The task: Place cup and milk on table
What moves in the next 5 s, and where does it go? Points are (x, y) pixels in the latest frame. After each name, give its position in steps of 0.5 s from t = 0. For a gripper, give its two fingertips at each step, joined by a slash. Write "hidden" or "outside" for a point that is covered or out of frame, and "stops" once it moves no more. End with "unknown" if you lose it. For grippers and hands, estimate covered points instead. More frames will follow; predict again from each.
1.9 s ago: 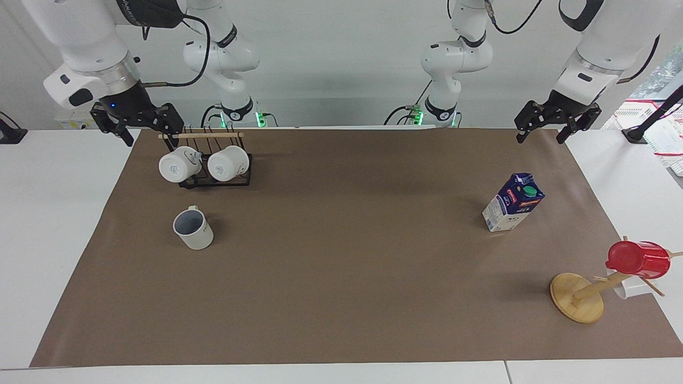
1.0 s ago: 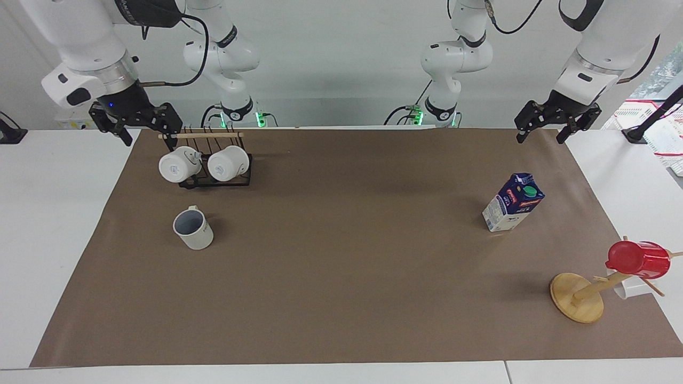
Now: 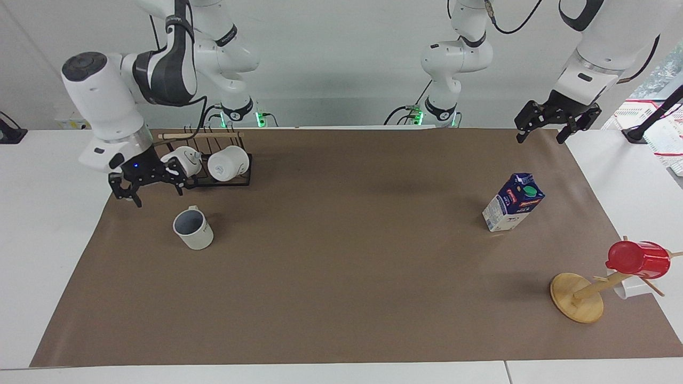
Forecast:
white cup with grey inside: (193, 228) (193, 228) (193, 228) (196, 228) (250, 225) (294, 223) (309, 223) (307, 224) (304, 228) stops
blue and white milk carton: (513, 203) (513, 203) (513, 203) (513, 203) (513, 203) (513, 203) (513, 203) (513, 203) (513, 203) (516, 207) (495, 211)
robot's left gripper: (522, 140)/(560, 140) (522, 140)/(560, 140) (522, 140)/(560, 140) (522, 140)/(560, 140) (522, 140)/(560, 140) (522, 140)/(560, 140) (522, 140)/(560, 140) (526, 162)/(560, 160) (519, 193)/(550, 190) (518, 202)/(539, 200) (511, 198)/(526, 197)
robot's right gripper: (141, 205)/(179, 194) (157, 243)/(190, 228) (179, 240)/(189, 235) (177, 240)/(179, 239) (236, 235)/(237, 234) (295, 228)/(296, 228) (297, 231)/(298, 230) (287, 234)/(300, 229) (231, 237)/(266, 230) (151, 186)/(189, 188) (133, 148)/(171, 153)

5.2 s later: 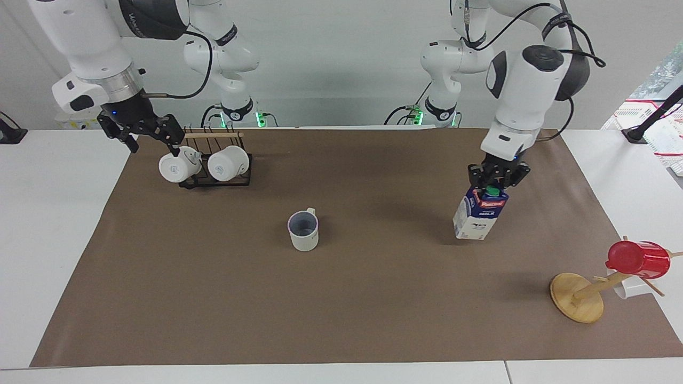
blue and white milk carton: (479, 212) (403, 222) (368, 223) (353, 219) stops
robot's left gripper: (479, 198)/(494, 197) (399, 208)/(414, 206) (355, 210)/(370, 209) (348, 206)/(362, 206) (347, 205)/(361, 203) (343, 208)/(359, 205) (340, 200)/(373, 194) (410, 194)/(444, 187) (489, 177)/(525, 173) (535, 158)/(570, 154) (529, 151)/(565, 149)

